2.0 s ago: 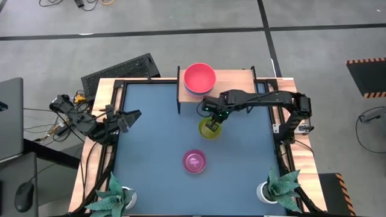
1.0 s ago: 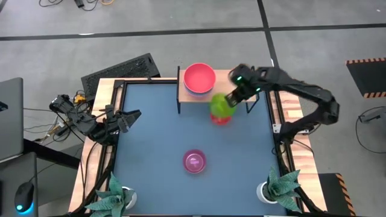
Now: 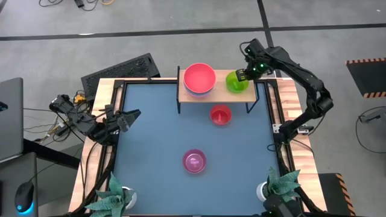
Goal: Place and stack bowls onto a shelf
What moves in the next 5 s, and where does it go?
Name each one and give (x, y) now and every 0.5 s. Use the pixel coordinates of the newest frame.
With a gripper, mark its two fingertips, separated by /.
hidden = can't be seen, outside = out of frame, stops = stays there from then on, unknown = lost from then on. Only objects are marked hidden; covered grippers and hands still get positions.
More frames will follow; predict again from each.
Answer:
red translucent bowl: (221, 115) (221, 115) (221, 115) (221, 115) (221, 115) (229, 98) (238, 81) (245, 70) (240, 75) (239, 78) (239, 78)
robot's right gripper: (246, 79)/(247, 79) (241, 68)/(248, 66) (224, 116)/(227, 109) (219, 123)/(220, 116) (218, 127)/(220, 121) (220, 129)/(220, 129) (226, 118)/(226, 117) (240, 79)/(241, 78) (235, 87)/(235, 87) (235, 87)/(235, 86) (234, 83)/(236, 79)

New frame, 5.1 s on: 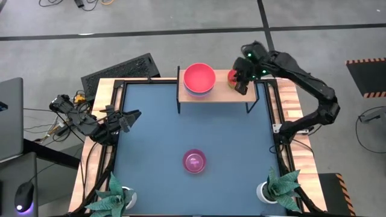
robot's left gripper: (139, 111)/(140, 113) (139, 111)/(140, 113) (141, 115)/(142, 118) (142, 117)/(143, 119) stops
robot's right gripper: (231, 82)/(233, 77) (208, 116)/(208, 111) (194, 143)/(194, 138) (192, 153)/(192, 148) (192, 150)/(192, 145) (192, 152)/(192, 147) (193, 154)/(193, 150) (195, 153)/(195, 149) (196, 151)/(196, 147) (196, 148)/(196, 148) (195, 141)/(195, 141)

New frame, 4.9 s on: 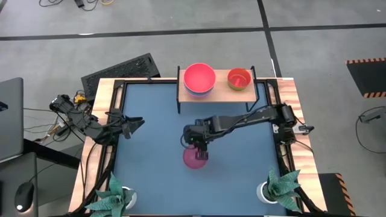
purple translucent bowl: (195, 157) (198, 151) (200, 148) (205, 124) (233, 77) (239, 70) (240, 71) (240, 75) (239, 77) stops
yellow translucent bowl: (195, 158) (198, 153) (200, 150) (203, 146) stops
robot's right gripper: (195, 143)/(195, 143) (196, 138)/(196, 138) (200, 136)/(200, 136) (209, 112)/(209, 112) (242, 70)/(242, 70) (250, 66)/(250, 66) (251, 67)/(251, 67) (252, 70)/(252, 70) (249, 70)/(250, 70) (248, 69)/(250, 68) (227, 90)/(230, 87)

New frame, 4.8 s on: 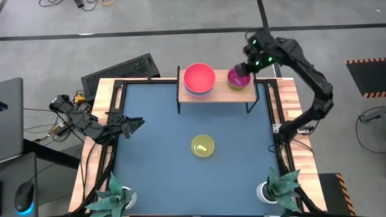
yellow translucent bowl: (203, 146) (203, 146) (203, 146) (203, 146) (205, 150) (219, 126) (234, 96) (235, 90) (237, 83) (239, 77) (239, 77)
robot's right gripper: (238, 73)/(241, 72) (215, 115)/(219, 110) (210, 132)/(215, 127) (209, 138)/(213, 133) (210, 146)/(212, 143) (214, 135)/(214, 135) (243, 87)/(244, 87) (249, 69)/(249, 69) (248, 73)/(248, 73) (245, 70)/(250, 69) (253, 65)/(258, 63)

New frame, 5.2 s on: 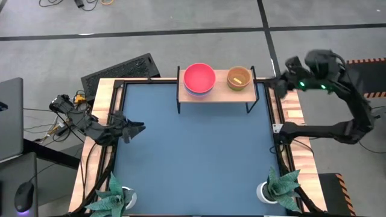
robot's left gripper: (144, 125)/(145, 128) (143, 120)/(143, 126) (134, 117)/(133, 122) (143, 130)/(142, 136) (148, 137)/(146, 143) stops
robot's right gripper: (261, 81)/(264, 78) (247, 108)/(247, 102) (248, 121)/(246, 115) (246, 130)/(244, 125) (243, 133)/(241, 127) stops

